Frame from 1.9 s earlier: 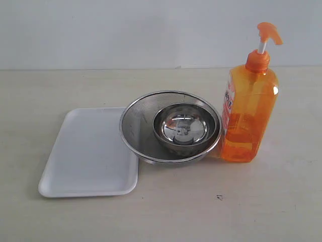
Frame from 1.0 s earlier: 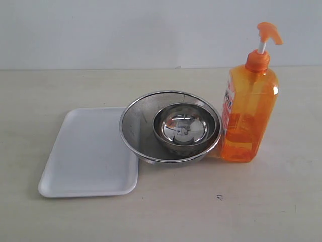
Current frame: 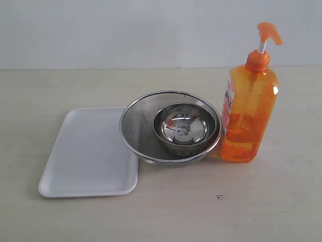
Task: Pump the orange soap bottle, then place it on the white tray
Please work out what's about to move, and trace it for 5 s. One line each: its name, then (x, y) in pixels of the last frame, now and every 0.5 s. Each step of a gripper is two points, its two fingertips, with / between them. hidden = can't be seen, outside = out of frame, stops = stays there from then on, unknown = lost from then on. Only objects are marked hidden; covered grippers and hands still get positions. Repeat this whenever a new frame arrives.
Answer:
robot's right gripper: outside outside outside outside outside outside (306, 104)/(306, 104) (292, 105)/(301, 103) (268, 92)/(321, 89) (231, 153)/(287, 129) (244, 140)/(309, 116)

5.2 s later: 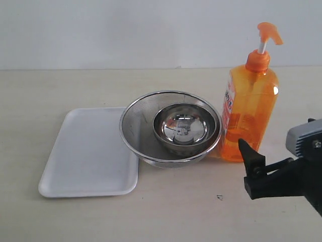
orange soap pump bottle: (250, 103) (250, 103) (251, 103) (254, 102) (255, 101) (255, 101) (255, 101) (258, 101) (264, 101) stops
robot's right gripper: (243, 140)/(308, 120) (229, 133)/(291, 123) (224, 108)/(284, 99) (235, 97)/(294, 89) (228, 87)/(284, 79) (223, 96)/(276, 88) (224, 92)/(278, 85) (235, 91)/(270, 87) (243, 91)/(278, 89) (243, 90)/(278, 89) (239, 90)/(274, 87)

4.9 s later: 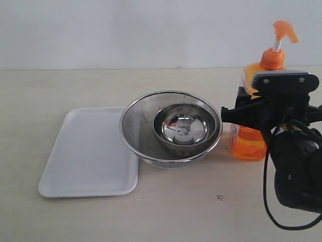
orange soap pump bottle: (263, 101) (259, 101) (255, 100) (254, 100) (254, 100) (254, 100) (254, 100) (251, 99) (246, 97) (245, 97) (243, 98)
robot's right gripper: (241, 90)/(276, 88) (238, 90)/(273, 87) (233, 91)/(267, 85) (233, 91)/(267, 82) (233, 91)/(267, 82) (233, 91)/(267, 83) (232, 92)/(267, 83) (229, 94)/(263, 81) (225, 90)/(255, 74) (225, 93)/(253, 74) (223, 94)/(251, 74)

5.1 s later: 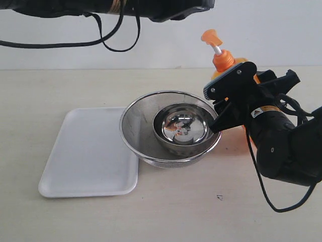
robot's left gripper: outside outside (125, 19)/(126, 21) (190, 13)/(192, 15) (223, 4)/(224, 7) (230, 18)/(231, 21) (227, 38)/(228, 41) (201, 46)/(202, 48) (195, 45)/(196, 48) (191, 36)/(192, 38) (192, 21)/(193, 24)

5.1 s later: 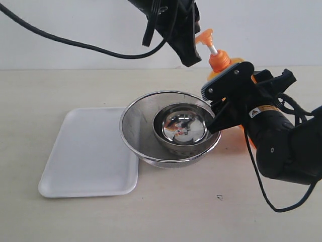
robot's left gripper: (193, 27)/(194, 29) (197, 64)/(198, 66) (193, 57)/(194, 59) (195, 57)/(195, 60) outside outside outside (199, 3)/(201, 4) (202, 18)/(204, 18) (202, 25)/(204, 26) (212, 22)/(214, 23)

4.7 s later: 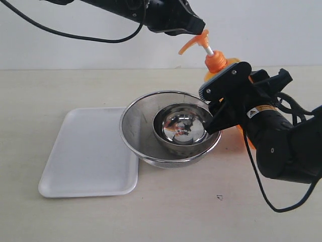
orange soap pump bottle: (240, 98) (241, 97) (243, 96) (243, 96) (247, 96) (249, 96) (250, 96) (250, 96) (252, 97) stops
robot's left gripper: (202, 25)/(204, 25) (212, 22)/(214, 23) (213, 23)/(214, 24) (216, 25)/(218, 25) (217, 31)/(219, 32) (223, 31)/(225, 32) (224, 31)/(226, 32) (224, 35)/(226, 36) (229, 38)/(231, 39) (230, 40)/(231, 40) (230, 41)/(232, 42)
robot's right gripper: (215, 95)/(242, 75) (217, 94)/(245, 76) (217, 94)/(245, 76) (218, 94)/(246, 76) (221, 93)/(250, 76) (223, 93)/(252, 76) (223, 93)/(252, 76) (224, 92)/(253, 75) stops

